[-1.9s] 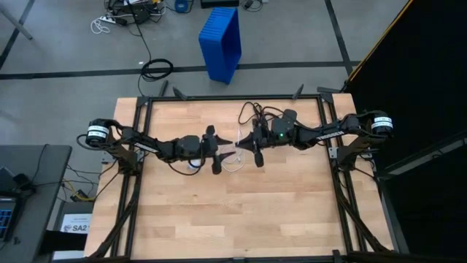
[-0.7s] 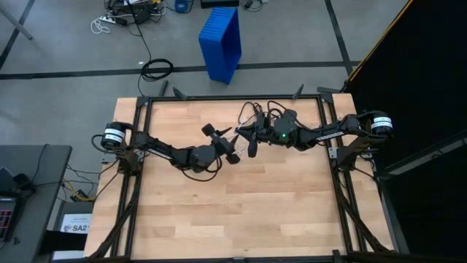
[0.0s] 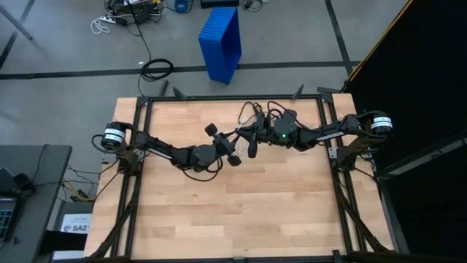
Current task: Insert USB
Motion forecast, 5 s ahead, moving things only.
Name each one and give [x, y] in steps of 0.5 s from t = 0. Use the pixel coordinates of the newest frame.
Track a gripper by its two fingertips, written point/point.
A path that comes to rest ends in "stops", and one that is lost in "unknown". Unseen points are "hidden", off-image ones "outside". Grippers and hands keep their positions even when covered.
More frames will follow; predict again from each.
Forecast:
white USB cable: [236, 145] [236, 145] [237, 145] [239, 149] [240, 151] stops
robot's left gripper: [238, 131]/[240, 134] [237, 131]/[240, 135] [238, 133]/[239, 134] [240, 143]/[240, 145] [244, 161]/[244, 162] [244, 161]/[244, 162] [245, 160]/[245, 161] [246, 160]/[246, 161] [245, 155]/[245, 160] [243, 148]/[244, 153] [243, 143]/[244, 146]
robot's right gripper: [235, 130]/[235, 130] [235, 132]/[235, 132] [235, 133]/[235, 133] [240, 143]/[240, 138] [246, 163]/[243, 155] [244, 164]/[242, 158] [244, 165]/[242, 160] [243, 162]/[243, 161] [240, 155]/[240, 155] [239, 147]/[239, 147] [240, 146]/[240, 146]

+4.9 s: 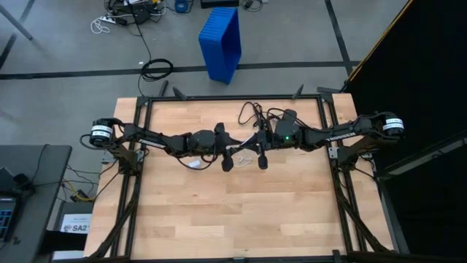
robot's left gripper: [243, 143]/[244, 147] [243, 146]/[243, 146] [243, 149]/[243, 150] [243, 152]/[243, 152] [242, 152]/[242, 152] [244, 151]/[244, 151] [243, 153]/[243, 153] stops
robot's right gripper: [240, 146]/[240, 146] [240, 147]/[240, 147] [241, 153]/[240, 147] [236, 155]/[235, 149] [241, 154]/[240, 149] [243, 154]/[243, 150] [237, 155]/[237, 150] stops

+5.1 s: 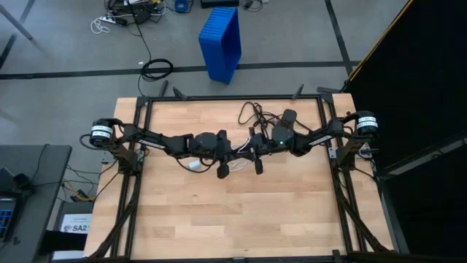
white USB charger: [194, 164] [194, 164] [194, 164] [194, 164] hidden hidden hidden hidden hidden [242, 155] [245, 157]
robot's left gripper: [242, 156]/[242, 156] [242, 156]/[242, 156] [242, 156]/[242, 156] [242, 157]/[242, 158] [224, 155]/[224, 157] [201, 158]/[203, 164] [194, 160]/[198, 170] [195, 160]/[197, 169] [222, 157]/[222, 160] [247, 154]/[247, 157] [250, 156]/[250, 159]
robot's right gripper: [234, 155]/[233, 153] [235, 156]/[235, 153] [236, 155]/[236, 152] [236, 154]/[236, 153] [243, 150]/[243, 150] [246, 153]/[246, 153] stops

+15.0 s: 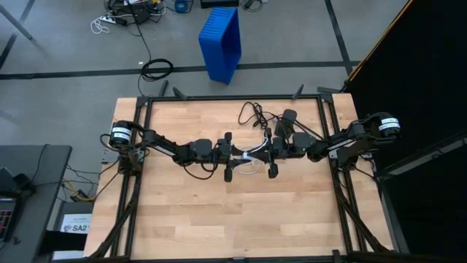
robot's right gripper: [247, 153]/[247, 153] [247, 156]/[247, 156] [247, 160]/[247, 160] [247, 162]/[247, 162] [248, 163]/[248, 163] [248, 162]/[248, 162] [248, 162]/[248, 162] [248, 162]/[248, 162] [248, 157]/[247, 154] [248, 156]/[247, 152] [247, 153]/[247, 151]

